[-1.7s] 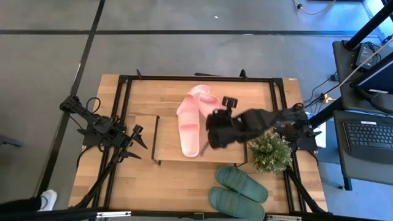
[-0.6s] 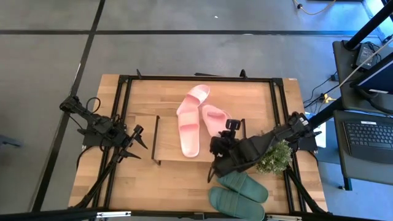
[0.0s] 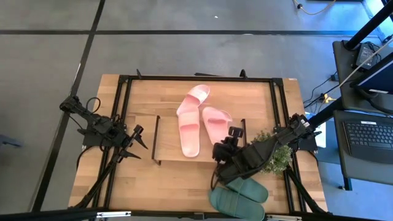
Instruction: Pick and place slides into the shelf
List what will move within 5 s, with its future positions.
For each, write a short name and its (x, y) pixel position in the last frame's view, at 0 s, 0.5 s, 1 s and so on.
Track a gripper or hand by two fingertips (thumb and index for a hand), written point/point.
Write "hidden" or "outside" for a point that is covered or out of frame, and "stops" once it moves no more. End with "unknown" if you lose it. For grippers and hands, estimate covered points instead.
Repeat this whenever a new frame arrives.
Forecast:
pink slide sandal: (219, 131) (216, 131) (216, 131) (216, 131) (215, 132) (213, 133) (211, 133) stops
robot's right gripper: (221, 148)/(222, 142) (216, 159)/(217, 147) (222, 147)/(224, 135) (229, 143)/(228, 131) (231, 140)/(231, 128) (231, 142)/(232, 131) (222, 146)/(224, 134) (219, 143)/(221, 132) (225, 137)/(228, 125) (219, 88)/(226, 81) (224, 67)/(232, 64)

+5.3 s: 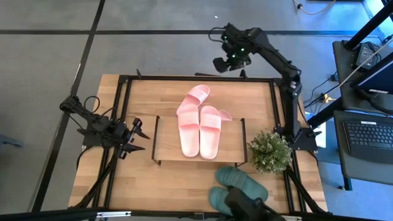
robot's right gripper: (220, 73)/(229, 71) (216, 81)/(225, 78) (211, 84)/(220, 85) (216, 103)/(225, 103) (222, 101)/(231, 101) (221, 99)/(230, 99) (220, 102)/(229, 102) (222, 105)/(231, 103) (222, 111)/(231, 109) (221, 115)/(231, 114) (220, 115)/(229, 113)

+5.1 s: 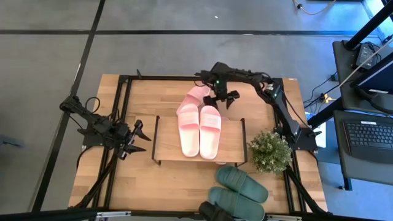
robot's left gripper: (151, 142)/(146, 151) (151, 141)/(146, 150) (151, 141)/(146, 150) (148, 137)/(142, 147) (139, 110)/(136, 120) (142, 96)/(144, 105) (152, 92)/(156, 99) (157, 88)/(160, 95) (167, 79)/(171, 86) (180, 72)/(182, 77) (189, 73)/(191, 76)
robot's right gripper: (217, 111)/(227, 109) (200, 91)/(208, 90) (190, 84)/(197, 84) (184, 87)/(187, 82) (186, 69)/(191, 61) (199, 57)/(208, 50) (188, 57)/(196, 48) (190, 65)/(197, 57) (219, 73)/(225, 65) (226, 73)/(233, 65) (232, 62)/(240, 56)

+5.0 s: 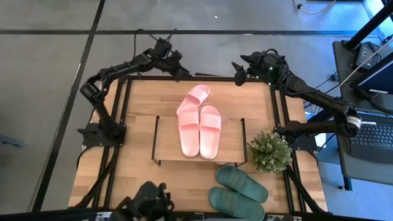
hand on the left: outside outside outside (174, 218)/(167, 207) (175, 219)/(168, 209) outside outside outside (172, 219)/(170, 210) (173, 219)/(175, 207) (175, 218)/(179, 208)
robot's left gripper: (189, 73)/(191, 76) (190, 74)/(193, 77) (194, 82)/(196, 84) (200, 83)/(202, 85) (199, 86)/(202, 86) (181, 90)/(187, 90) (186, 95)/(191, 96) (191, 96)/(194, 100) (194, 90)/(194, 97) (197, 86)/(197, 93) (198, 88)/(197, 95)
robot's right gripper: (232, 62)/(240, 56) (235, 55)/(244, 49) (239, 52)/(248, 46) (239, 54)/(248, 49) (239, 54)/(248, 49) (239, 56)/(247, 50) (239, 60)/(247, 54) stops

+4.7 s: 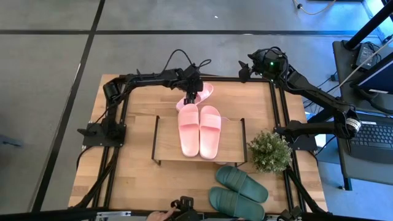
pink slide sandal: (195, 98) (195, 98) (197, 95) (197, 95) (202, 88) (199, 71) (201, 65) (205, 72) stops
hand on the left: (174, 219)/(176, 207) (175, 218)/(181, 209) (176, 217)/(182, 206) (176, 217)/(181, 207) (177, 216)/(182, 205) (167, 218)/(170, 210) (158, 220)/(155, 217) outside outside outside outside
robot's left gripper: (198, 88)/(198, 95) (199, 88)/(198, 95) (200, 86)/(199, 92) (201, 89)/(201, 90) (202, 79)/(202, 79) (195, 59)/(195, 59) (201, 56)/(201, 56) (206, 64)/(206, 64) (204, 64)/(204, 64) (206, 65)/(206, 65) (208, 65)/(208, 65)
robot's right gripper: (239, 61)/(248, 55) (239, 61)/(248, 55) (239, 61)/(248, 55) (239, 62)/(248, 55) (241, 59)/(249, 56) (239, 53)/(246, 51) (237, 54)/(239, 54) (227, 54)/(228, 57) (221, 55)/(224, 57) (220, 55)/(223, 57) (219, 57)/(220, 58)

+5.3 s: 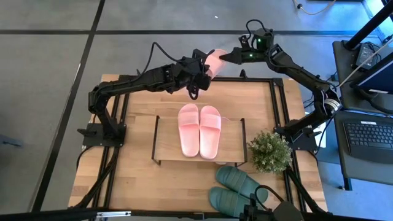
pink slide sandal: (207, 73) (206, 73) (205, 71) (206, 72) (208, 83) (211, 97) (211, 105) (211, 110) (211, 114) (212, 119) (212, 125)
robot's left gripper: (208, 65)/(208, 66) (207, 63)/(206, 65) (208, 63)/(207, 68) (191, 59)/(192, 68) (182, 68)/(183, 76) (179, 71)/(181, 79) (180, 75)/(181, 83) stops
robot's right gripper: (219, 57)/(220, 57) (218, 58)/(218, 58) (218, 57)/(218, 57) (221, 52)/(221, 52) (215, 67)/(215, 66) (216, 82)/(217, 81) (213, 92)/(214, 91) (213, 98)/(213, 98) (215, 99)/(215, 99) (215, 102)/(216, 102) (215, 104)/(216, 103)

